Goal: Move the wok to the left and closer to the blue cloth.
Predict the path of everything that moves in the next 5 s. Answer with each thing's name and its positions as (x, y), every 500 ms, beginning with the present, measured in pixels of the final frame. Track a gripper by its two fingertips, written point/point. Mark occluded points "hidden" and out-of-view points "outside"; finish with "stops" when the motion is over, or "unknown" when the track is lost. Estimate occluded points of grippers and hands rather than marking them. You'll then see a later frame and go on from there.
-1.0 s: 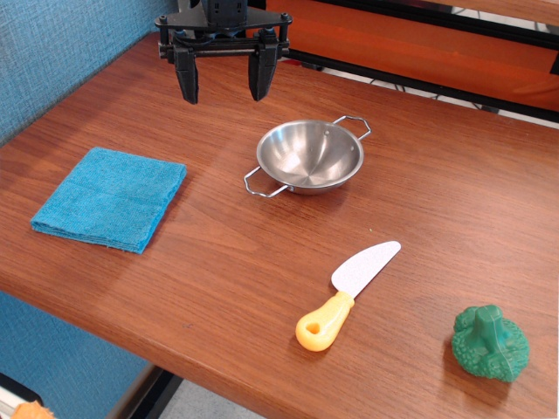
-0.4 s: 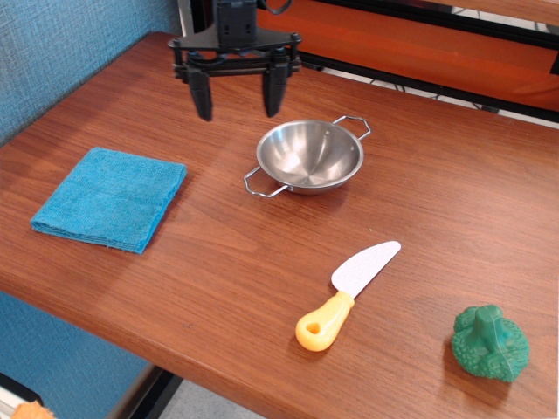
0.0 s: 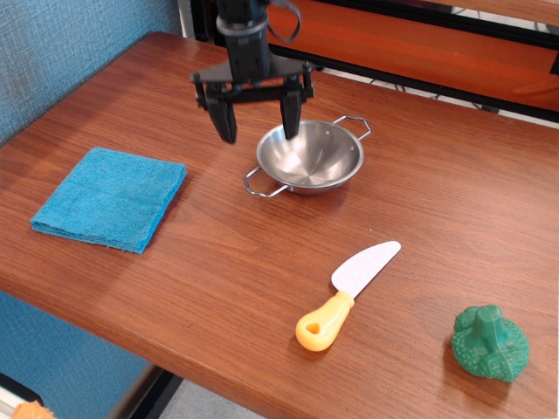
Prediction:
silver metal wok: (310, 157) (310, 157) (310, 157) (310, 154) (280, 118) (209, 96) (166, 98) (154, 96) (136, 109) stops
black robot gripper: (231, 143)/(291, 139) (241, 174)/(291, 169) (255, 175)/(279, 172) (261, 171)/(276, 167) (232, 138)/(245, 134) (165, 116)/(179, 111) (127, 119)/(141, 113) (108, 121)/(131, 110) (74, 147)/(124, 134) (85, 128)/(139, 123) (128, 75)/(187, 79)

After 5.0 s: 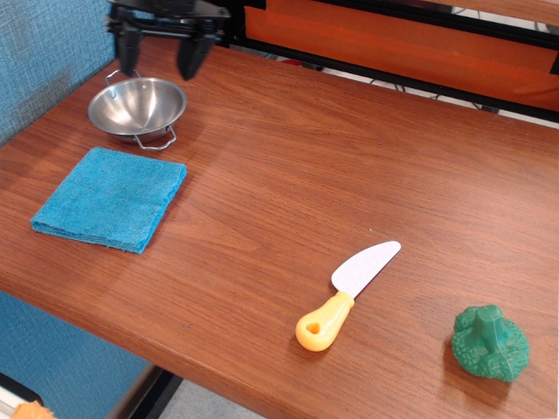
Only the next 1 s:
black robot gripper: (128, 75)/(187, 79) (219, 120)/(284, 124) (293, 151)/(364, 161)

